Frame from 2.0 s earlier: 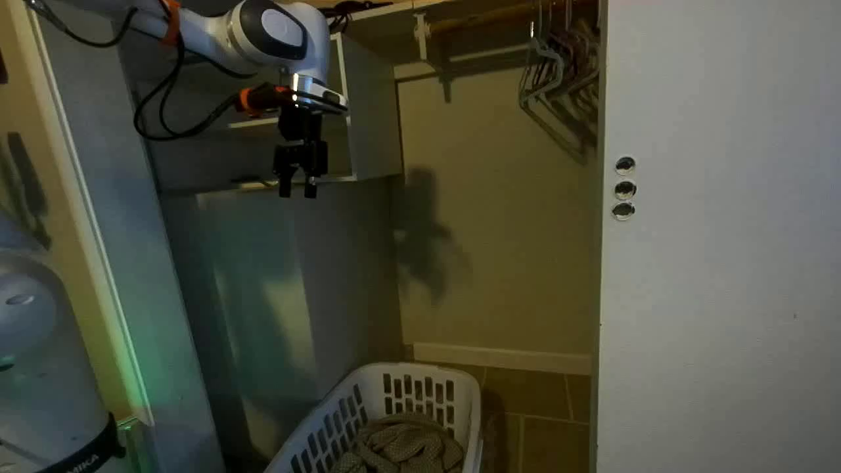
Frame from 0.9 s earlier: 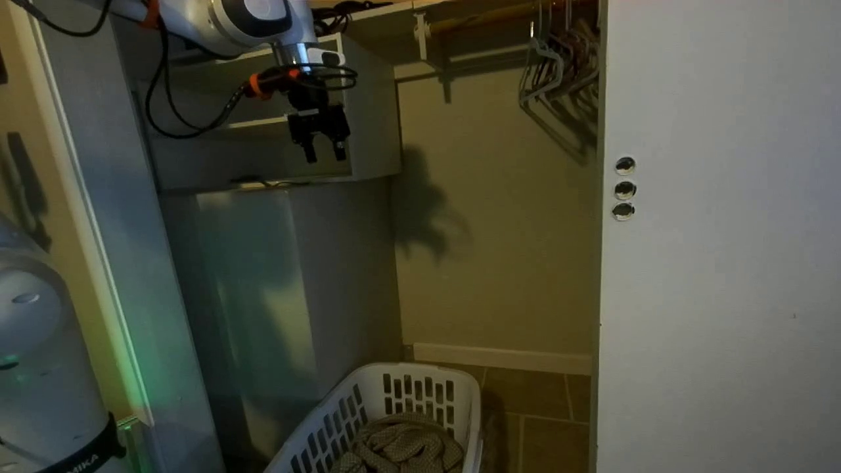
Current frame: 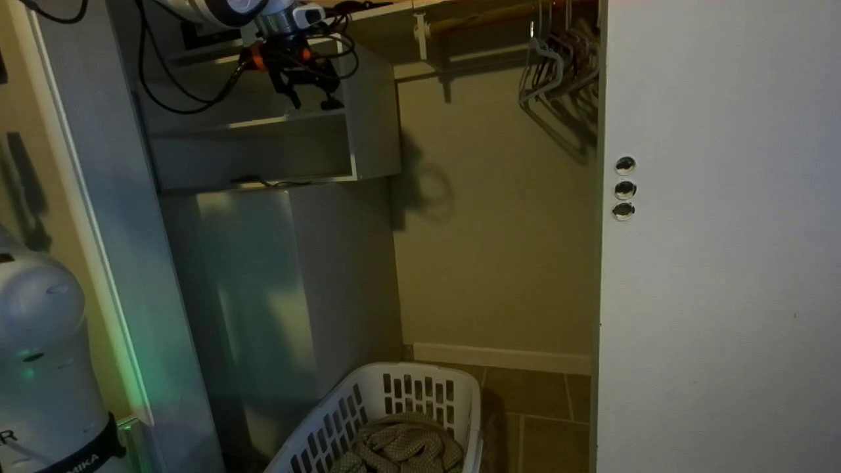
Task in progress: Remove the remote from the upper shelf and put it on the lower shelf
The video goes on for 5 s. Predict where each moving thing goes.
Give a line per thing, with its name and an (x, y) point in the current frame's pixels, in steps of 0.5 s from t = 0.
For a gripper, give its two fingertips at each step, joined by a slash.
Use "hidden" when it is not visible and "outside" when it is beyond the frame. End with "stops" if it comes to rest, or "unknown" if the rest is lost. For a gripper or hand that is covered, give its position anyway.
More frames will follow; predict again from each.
robot gripper: (298, 108)/(331, 102) (296, 103)/(331, 99) (294, 95)/(330, 97) (294, 91)/(329, 96) (297, 94)/(332, 96) (300, 98)/(334, 96) (305, 103)/(337, 99) stops

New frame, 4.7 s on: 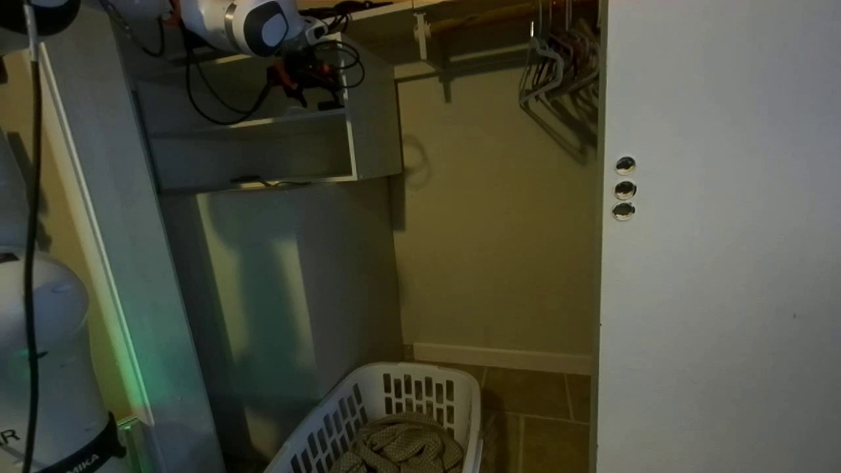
black remote control: (331, 105) (331, 105) (331, 105) (331, 105) (329, 101) (324, 91) (317, 92) (314, 98) (309, 100) (302, 104) (300, 111)
robot gripper: (305, 108)/(339, 104) (310, 109)/(338, 105) (317, 109)/(337, 104) (321, 109)/(336, 104) (320, 104)/(335, 99) (311, 94)/(329, 88) (302, 95)/(321, 89) (297, 101)/(316, 94) (294, 104)/(310, 96) (288, 108)/(304, 100) (286, 116)/(301, 107)

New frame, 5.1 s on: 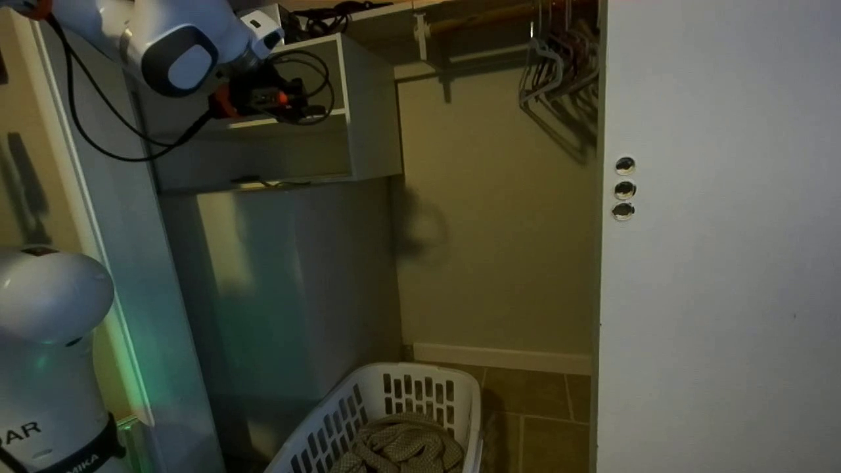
black remote control: (300, 112) (298, 120) (301, 128) (306, 135) (320, 140) (329, 153) (336, 161) (339, 163) (337, 166) stops
robot gripper: (286, 117)/(301, 108) (285, 124)/(300, 116) (287, 131)/(302, 124) (291, 137)/(308, 131) (305, 141)/(323, 136) (315, 155)/(333, 149) (326, 164)/(343, 157) (330, 166)/(346, 160) (328, 167)/(346, 163) (322, 169)/(348, 165) (318, 162)/(349, 160)

